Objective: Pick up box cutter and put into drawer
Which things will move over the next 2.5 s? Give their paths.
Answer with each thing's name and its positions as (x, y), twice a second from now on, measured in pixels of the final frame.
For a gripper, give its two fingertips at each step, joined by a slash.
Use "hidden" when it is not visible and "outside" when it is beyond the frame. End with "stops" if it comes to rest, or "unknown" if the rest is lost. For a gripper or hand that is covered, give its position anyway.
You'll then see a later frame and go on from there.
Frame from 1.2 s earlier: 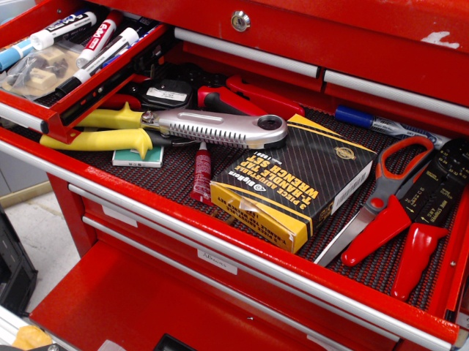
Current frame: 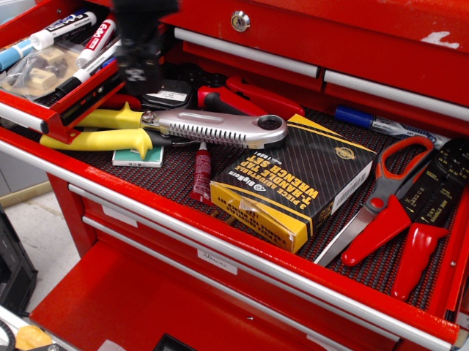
silver box cutter: (217, 128) (217, 128) (217, 129) (204, 114) (183, 88) (162, 63)
black gripper: (140, 94)/(152, 76) (183, 123)/(194, 104) (204, 147)/(213, 125) (198, 140)/(206, 117) (185, 115)/(193, 94) (172, 91)/(179, 72)

